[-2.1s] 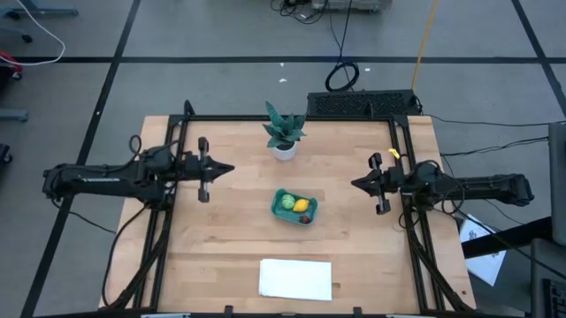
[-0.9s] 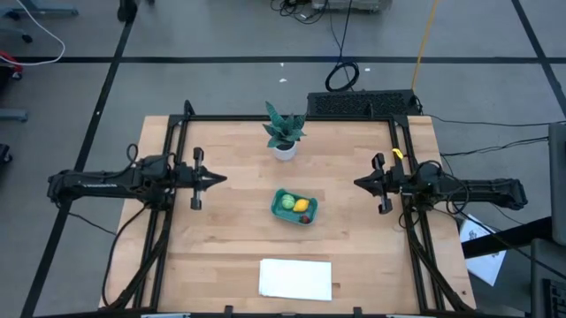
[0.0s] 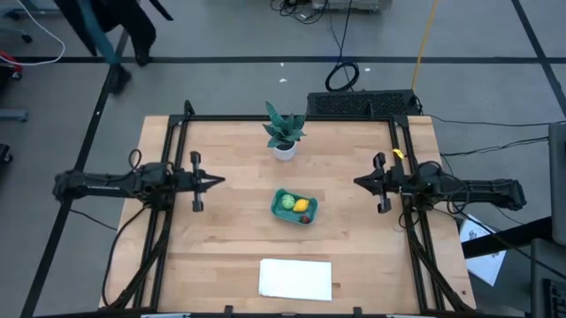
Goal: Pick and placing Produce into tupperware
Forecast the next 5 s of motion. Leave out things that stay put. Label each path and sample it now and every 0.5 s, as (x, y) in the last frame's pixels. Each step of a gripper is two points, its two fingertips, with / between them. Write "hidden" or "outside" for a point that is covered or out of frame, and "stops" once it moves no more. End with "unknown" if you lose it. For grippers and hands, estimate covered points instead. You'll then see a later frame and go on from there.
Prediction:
robot's left gripper: (226, 180)/(226, 180) (221, 182)/(221, 182) (220, 184)/(220, 184) (223, 187)/(223, 187) (226, 183)/(226, 183) (226, 180)/(226, 180) (228, 187)/(228, 188) (229, 189)/(229, 189) stops

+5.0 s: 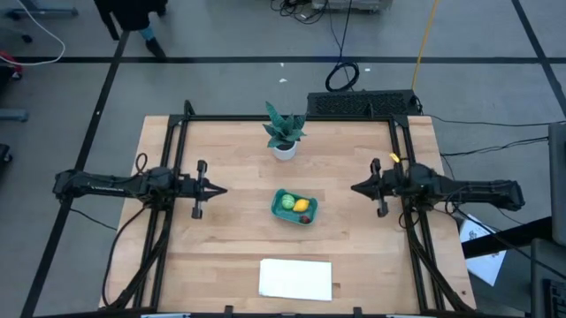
robot's left gripper: (227, 192)/(227, 192) (227, 187)/(227, 188) (226, 182)/(226, 182) (226, 181)/(226, 181) (227, 185)/(227, 185) (241, 192)/(241, 192) (252, 195)/(252, 196) (264, 198)/(264, 198) (269, 200)/(269, 200) stops
robot's right gripper: (352, 187)/(352, 187) (352, 184)/(352, 184) (352, 181)/(352, 181) (352, 181)/(352, 181) (350, 182)/(350, 182) (342, 189)/(342, 189) (337, 194)/(337, 194) (335, 198)/(335, 198) (332, 207)/(332, 207) (330, 210)/(330, 210) (321, 215)/(321, 215)

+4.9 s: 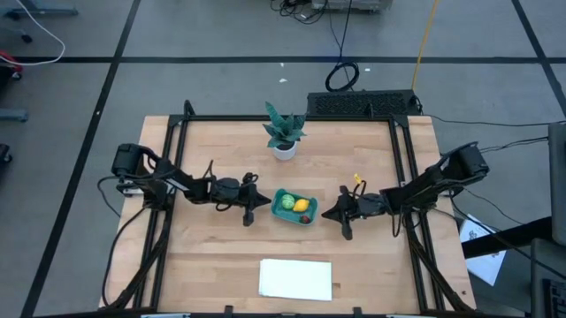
teal tupperware container: (294, 207) (295, 208) (296, 209) (297, 209) (302, 212) stops
green toy watermelon: (287, 201) (288, 203) (289, 205) (289, 206) (289, 212) stops
yellow lemon: (301, 205) (302, 206) (303, 207) (303, 207) (307, 211) (308, 210) (307, 211) (307, 214) (309, 215) (306, 211) (306, 212)
dark red fruit: (305, 219) (306, 219) (308, 219) (309, 219) (315, 218) (317, 220) stops
robot's left gripper: (272, 202)/(272, 202) (275, 208)/(275, 208) (275, 209)/(275, 209) (274, 213)/(274, 213) (282, 222)/(282, 222) stops

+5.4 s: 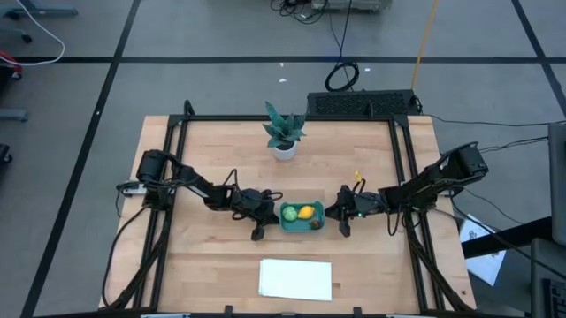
robot's left gripper: (282, 222)/(282, 223) (282, 221)/(281, 224) (282, 221)/(281, 224) (281, 221)/(280, 225) (280, 220)/(279, 227) (280, 225)/(278, 232) (276, 227)/(274, 234) (268, 217)/(266, 225) (266, 214)/(266, 214) (261, 195)/(261, 195) (248, 186)/(248, 186)
robot's right gripper: (321, 214)/(321, 213) (321, 215)/(322, 212) (322, 215)/(322, 211) (322, 216)/(323, 209) (326, 215)/(327, 207) (327, 213)/(328, 205) (328, 211)/(330, 203) (333, 207)/(334, 199) (334, 202)/(334, 201) (335, 199)/(335, 199) (340, 190)/(340, 190)

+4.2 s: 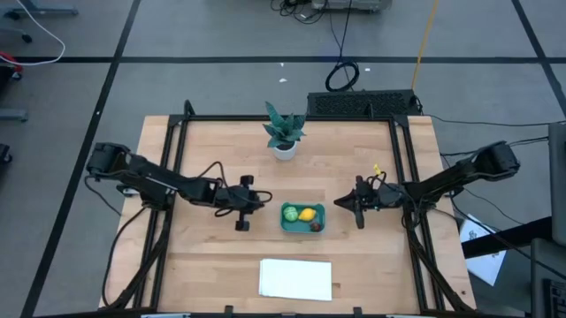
robot's left gripper: (265, 207)/(265, 207) (257, 190)/(257, 190) (242, 189)/(242, 189) (231, 183)/(231, 183) (225, 183)/(225, 183) (224, 190)/(224, 190) (222, 190)/(222, 191) (219, 190)/(219, 190) (220, 185)/(220, 185) (221, 187)/(221, 187) (221, 194)/(221, 194)
robot's right gripper: (334, 203)/(334, 202) (337, 193)/(337, 193) (341, 190)/(341, 190) (344, 188)/(344, 188) (351, 190)/(351, 190) (354, 189)/(354, 189) (356, 188)/(356, 188) (358, 187)/(358, 187) (358, 181)/(358, 181) (356, 184)/(356, 184) (355, 186)/(355, 186)

